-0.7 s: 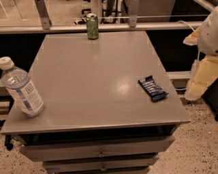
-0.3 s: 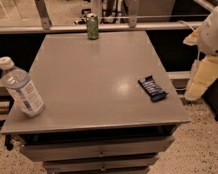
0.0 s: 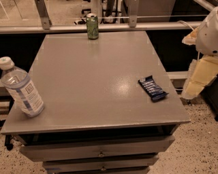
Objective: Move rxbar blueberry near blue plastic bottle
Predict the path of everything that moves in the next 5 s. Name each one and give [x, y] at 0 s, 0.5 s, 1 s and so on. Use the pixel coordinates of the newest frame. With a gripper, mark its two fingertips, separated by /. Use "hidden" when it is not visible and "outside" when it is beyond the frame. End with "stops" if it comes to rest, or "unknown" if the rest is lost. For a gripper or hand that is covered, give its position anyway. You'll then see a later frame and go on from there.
dark blue rxbar snack bar: [153, 89] [153, 89] [153, 89] [153, 89] [150, 86] [147, 82] [141, 80] [130, 79] [113, 85] [94, 93] [75, 101]
robot gripper: [186, 97]/[183, 41] [168, 94]/[171, 48] [159, 99]/[165, 57] [154, 104]/[161, 68] [151, 96]/[154, 75] [148, 87]/[149, 80] [143, 82]/[143, 78] [134, 79]/[133, 75] [116, 83]/[115, 79] [97, 90]/[95, 86] [76, 95]/[73, 91]

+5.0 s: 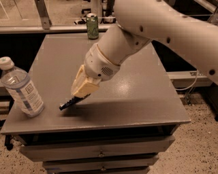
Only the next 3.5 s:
dark blue rxbar snack bar: [75, 101] [64, 102] [62, 104] [64, 105] stops
robot gripper: [76, 95]/[73, 91] [60, 99]/[57, 95] [52, 101]/[49, 96] [49, 101]/[46, 97] [58, 102]/[54, 89] [74, 104]/[67, 75] [104, 95]/[94, 58] [127, 85]/[114, 49]

